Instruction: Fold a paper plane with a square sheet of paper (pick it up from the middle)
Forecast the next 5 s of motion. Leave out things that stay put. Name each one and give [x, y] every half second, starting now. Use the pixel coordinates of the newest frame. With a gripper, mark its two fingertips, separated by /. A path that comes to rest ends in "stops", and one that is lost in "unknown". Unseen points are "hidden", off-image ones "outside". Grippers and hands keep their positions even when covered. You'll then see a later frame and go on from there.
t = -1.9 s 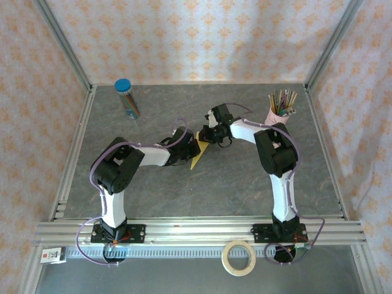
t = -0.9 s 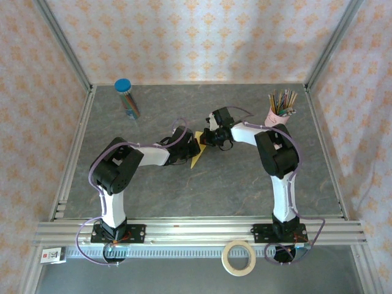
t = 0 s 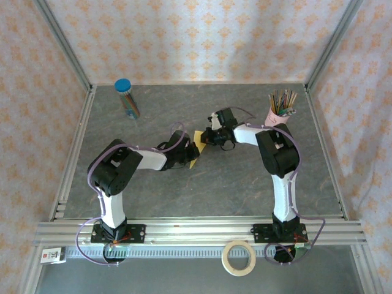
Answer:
yellow paper plane: [198, 145] [198, 145] [198, 145] [198, 145] [197, 145] [197, 145] [197, 145] [188, 138] [183, 145] [192, 149] [195, 150]
robot's left gripper: [198, 153]/[198, 153] [196, 155]/[196, 154] [193, 150]/[199, 147] [161, 145]/[177, 137] [152, 151]/[170, 142] [152, 153]/[170, 144] [152, 154]/[170, 145] [147, 150]/[164, 139] [144, 150]/[159, 138] [163, 157]/[176, 147] [180, 152]/[189, 147]
robot's right gripper: [201, 141]/[201, 141] [207, 131]/[207, 131] [213, 123]/[216, 124] [202, 133]/[214, 136] [195, 142]/[208, 145] [202, 144]/[210, 147] [204, 147]/[206, 147] [198, 137]/[198, 137] [190, 143]/[190, 143] [202, 147]/[202, 148] [206, 151]/[206, 151]

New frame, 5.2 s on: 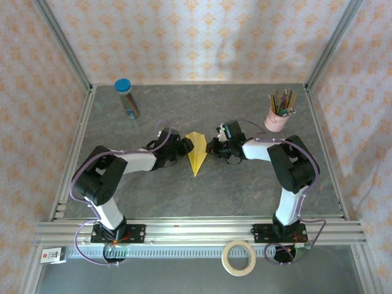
yellow paper plane: [196, 151] [197, 151] [195, 152] [196, 152] [196, 153] [197, 153] [197, 153] [201, 153] [203, 153] [204, 148] [207, 135]
robot's left gripper: [182, 150]/[191, 145] [185, 149]/[187, 147] [185, 148]/[185, 148] [187, 148]/[187, 148] [188, 148]/[188, 148] [188, 148]/[188, 148] [189, 148]/[189, 148] [188, 151]/[191, 148] [168, 149]/[179, 140] [156, 153]/[172, 142] [152, 154]/[168, 143]
robot's right gripper: [206, 151]/[206, 151] [207, 153]/[207, 153] [206, 150]/[209, 151] [196, 149]/[205, 150] [192, 159]/[202, 160] [193, 162]/[201, 163] [196, 160]/[200, 161] [199, 160]/[202, 160] [201, 159]/[203, 160] [203, 160]/[204, 160] [209, 131]/[209, 131]

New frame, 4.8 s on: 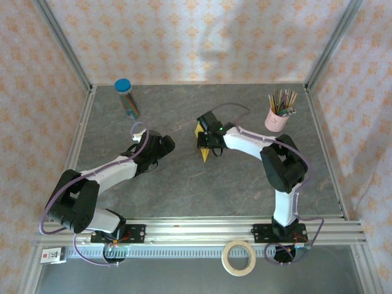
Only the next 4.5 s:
yellow paper plane: [205, 138] [209, 130] [211, 126] stops
robot's left gripper: [152, 154]/[169, 143] [152, 155]/[169, 144] [153, 157]/[170, 146] [153, 158]/[170, 147] [151, 150]/[168, 139] [128, 129]/[146, 116] [102, 146]/[123, 134] [103, 149]/[125, 141] [108, 139]/[129, 134] [112, 136]/[133, 132]
robot's right gripper: [204, 143]/[204, 143] [211, 132]/[212, 132] [210, 133]/[215, 133] [209, 133]/[215, 132] [209, 131]/[217, 130] [218, 104]/[236, 107] [266, 124]/[286, 134] [274, 133]/[294, 144] [271, 132]/[292, 139] [271, 133]/[291, 139]

